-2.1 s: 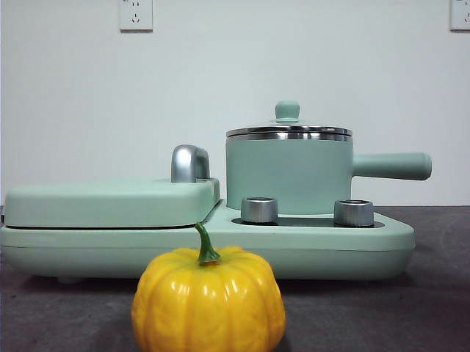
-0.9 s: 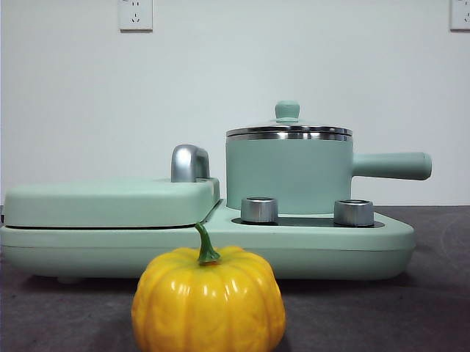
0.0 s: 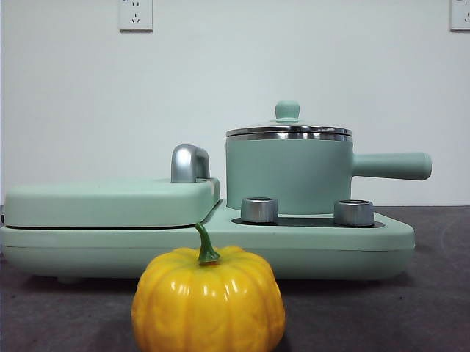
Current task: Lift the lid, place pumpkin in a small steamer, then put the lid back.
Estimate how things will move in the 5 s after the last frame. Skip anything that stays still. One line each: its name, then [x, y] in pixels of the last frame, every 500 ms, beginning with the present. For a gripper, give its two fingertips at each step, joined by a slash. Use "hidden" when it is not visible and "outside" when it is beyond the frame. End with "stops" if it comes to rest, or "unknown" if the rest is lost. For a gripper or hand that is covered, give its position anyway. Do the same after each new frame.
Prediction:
left gripper: outside outside outside outside outside outside [201, 31]/[227, 20] [260, 65]/[288, 55] [277, 99]/[306, 90] [276, 116]/[308, 112] [278, 111]/[302, 106]

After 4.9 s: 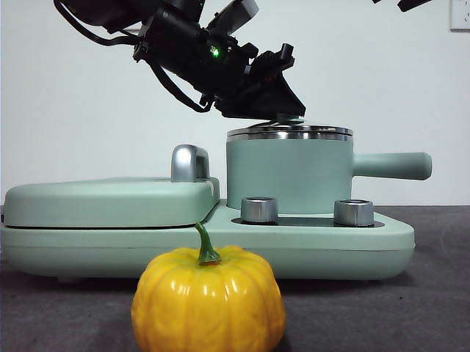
glass lid with green knob: [289, 123] [265, 76] [173, 40] [88, 29] [30, 32] [16, 32] [16, 29] [16, 28] stops
small yellow pumpkin: [209, 302] [209, 302] [209, 302] [209, 302] [209, 302] [209, 302] [209, 302] [211, 305] [245, 278] [376, 105] [380, 5]
left gripper: [281, 117]/[305, 113] [255, 63]/[279, 57] [165, 20]/[193, 19] [83, 5]/[113, 6] [22, 5]/[53, 8] [7, 5]/[38, 8] [8, 2]/[39, 4] [9, 1]/[40, 3] stops
right gripper: [375, 2]/[401, 10] [374, 2]/[401, 10] [368, 3]/[393, 13] [318, 35]/[337, 49] [248, 117]/[267, 128] [218, 209]/[236, 203] [208, 276]/[227, 258] [201, 327]/[225, 297] [230, 291]/[263, 269] [345, 99]/[406, 94] [351, 4]/[408, 4]

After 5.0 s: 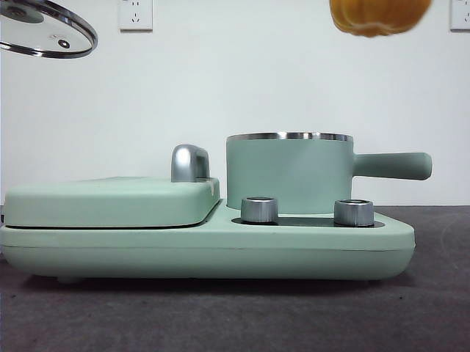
glass lid with green knob: [18, 25] [21, 30] [24, 41] [25, 45] [25, 45] [27, 45] [40, 39] [68, 27] [98, 33] [184, 51] [244, 80]
small yellow pumpkin: [380, 1] [318, 36] [283, 116] [281, 152] hidden hidden hidden hidden hidden hidden hidden
left gripper: [12, 0]/[42, 1] [15, 3]/[46, 5] [18, 15]/[49, 17] [20, 20]/[51, 22] [20, 20]/[51, 22] [22, 19]/[52, 21] [35, 13]/[66, 15] [64, 0]/[95, 2] [98, 8]/[128, 10] [178, 31]/[206, 29] [235, 64]/[261, 59]
right gripper: [351, 0]/[408, 0] [290, 29]/[346, 31] [259, 113]/[307, 111] [255, 163]/[301, 163] [252, 138]/[300, 142] [265, 53]/[316, 61] [284, 31]/[339, 40] outside outside outside outside

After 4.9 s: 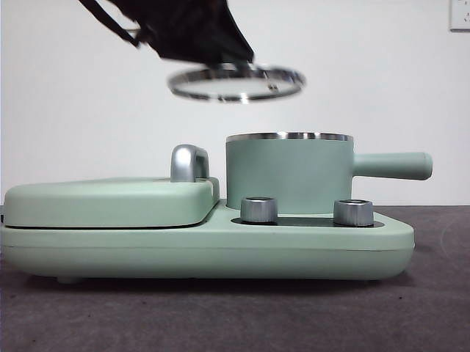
glass lid with green knob: [236, 79] [275, 83] [285, 96] [289, 109] [286, 116] [284, 117] [288, 121] stops
left gripper: [228, 62]/[253, 58] [265, 71]/[290, 64] [275, 84]/[300, 78] [279, 99]/[303, 93] [275, 106]/[300, 101] [274, 108]/[298, 103] [279, 115]/[303, 110] [280, 117]/[304, 113] [273, 115]/[300, 109] [192, 80]/[221, 63] [64, 57]/[94, 36]

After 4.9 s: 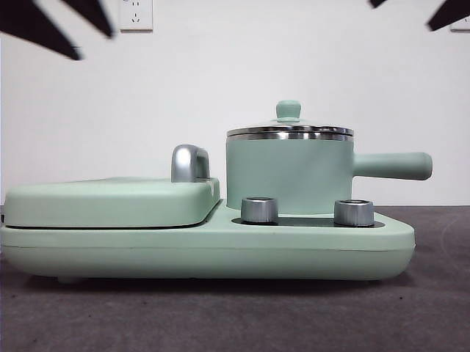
left gripper: [81, 58]/[113, 37] [0, 53]/[23, 32] outside outside outside outside outside outside outside outside outside
right gripper: [373, 7]/[430, 29] [318, 40]/[372, 63] [329, 37]/[356, 49] [338, 34]/[344, 39] [338, 34]/[344, 39] [338, 34]/[344, 39] [338, 34]/[344, 39] outside outside outside outside

